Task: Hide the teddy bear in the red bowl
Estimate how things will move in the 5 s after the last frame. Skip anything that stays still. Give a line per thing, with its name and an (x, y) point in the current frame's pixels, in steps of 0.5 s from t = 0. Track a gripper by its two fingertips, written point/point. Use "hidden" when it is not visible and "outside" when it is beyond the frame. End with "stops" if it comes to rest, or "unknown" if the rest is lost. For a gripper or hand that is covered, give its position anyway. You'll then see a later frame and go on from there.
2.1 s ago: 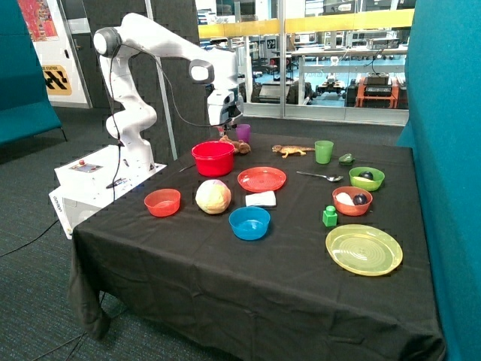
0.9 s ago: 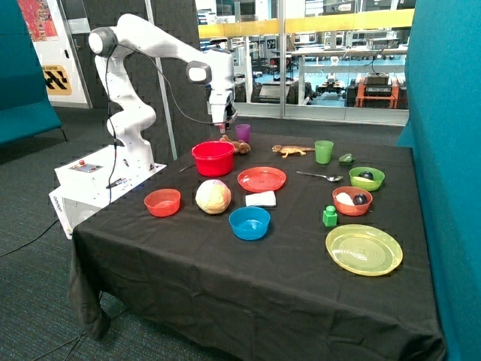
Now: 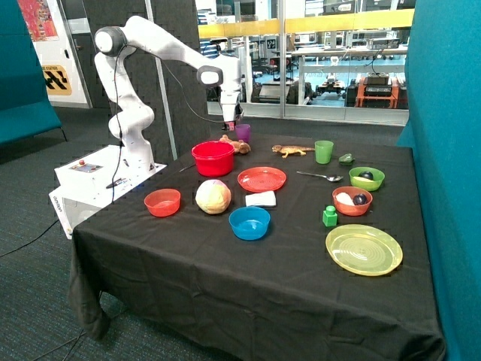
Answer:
gripper: (234, 130)/(236, 127) (240, 134)/(243, 130) (239, 140)/(244, 136) (237, 144)/(242, 140) (234, 146)/(239, 141) (228, 149)/(232, 144) (230, 145)/(233, 140) (232, 144)/(235, 139) (232, 146)/(235, 141) (233, 149)/(235, 144) (234, 151)/(236, 146)

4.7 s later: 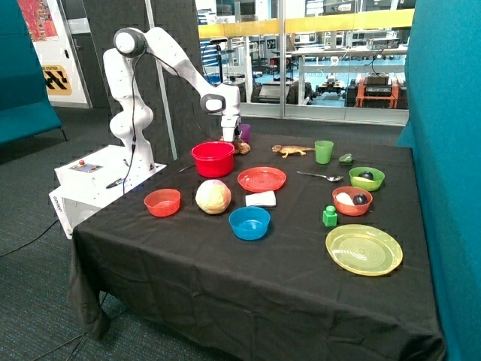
brown teddy bear: (235, 146) (235, 147) (235, 147) (235, 141) (234, 126) (228, 120) (218, 126) (214, 135) (210, 144) (211, 147) (211, 151)
gripper: (233, 150)/(235, 145) (234, 152)/(237, 147) (235, 151)/(236, 148) (236, 144)/(237, 142) (234, 130)/(235, 127) (229, 124)/(230, 122) (217, 129)/(220, 127) (211, 139)/(214, 136) (209, 147)/(212, 144) (207, 153)/(211, 150) (210, 156)/(213, 153)

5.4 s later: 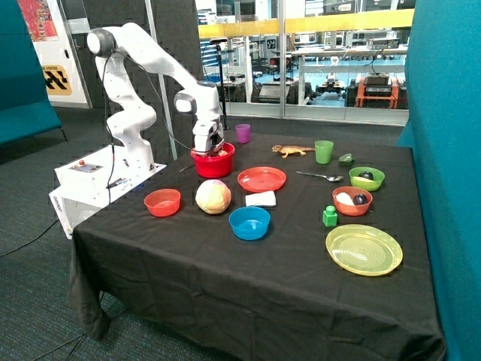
gripper: (211, 159)/(214, 156) (213, 160)/(216, 157) (213, 162)/(217, 158) (212, 164)/(217, 158) (214, 159)/(220, 152) (221, 147)/(225, 141) (226, 148)/(231, 142) (227, 156)/(235, 150) (231, 163)/(241, 158) (232, 171)/(244, 165) (229, 173)/(241, 168)

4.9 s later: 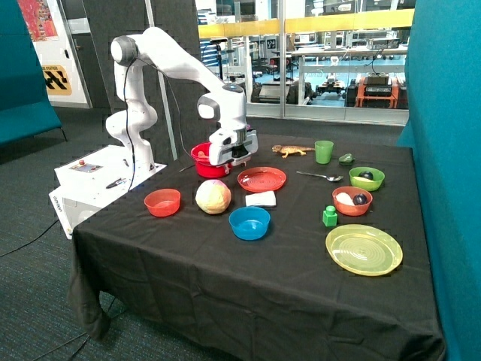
red plate: (262, 179) (262, 179) (262, 179) (262, 179) (262, 179) (261, 178) (259, 176) (256, 173) (255, 169) (257, 160) (259, 152)
gripper: (230, 173)/(242, 168) (229, 179)/(241, 174) (234, 185)/(246, 180) (239, 188)/(249, 183) (240, 189)/(250, 184) (244, 187)/(246, 186) (243, 186)/(244, 185) (241, 178)/(241, 178) (241, 172)/(241, 171) (244, 162)/(245, 162) (246, 152)/(246, 152)

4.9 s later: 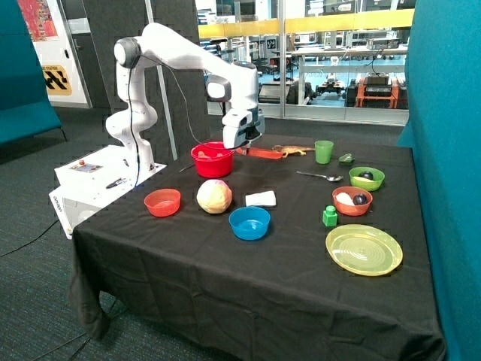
red plate: (259, 153) (256, 147) (247, 145) (240, 144) (236, 142) (236, 136) (233, 133) (223, 135) (216, 139) (215, 141) (213, 146)
gripper: (246, 154)/(246, 153) (242, 147)/(242, 146) (235, 145)/(235, 145) (229, 146)/(229, 146) (224, 146)/(224, 146) (228, 136)/(228, 136) (223, 134)/(223, 134) (213, 137)/(213, 136) (206, 141)/(206, 140) (203, 144)/(204, 144) (201, 149)/(202, 148)

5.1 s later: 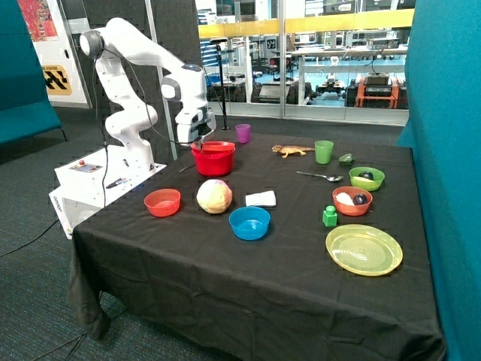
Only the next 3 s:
gripper: (201, 149)/(201, 149) (198, 153)/(199, 153) (197, 156)/(204, 152) (197, 156)/(206, 150) (194, 150)/(205, 143) (193, 143)/(203, 137) (192, 140)/(203, 134)

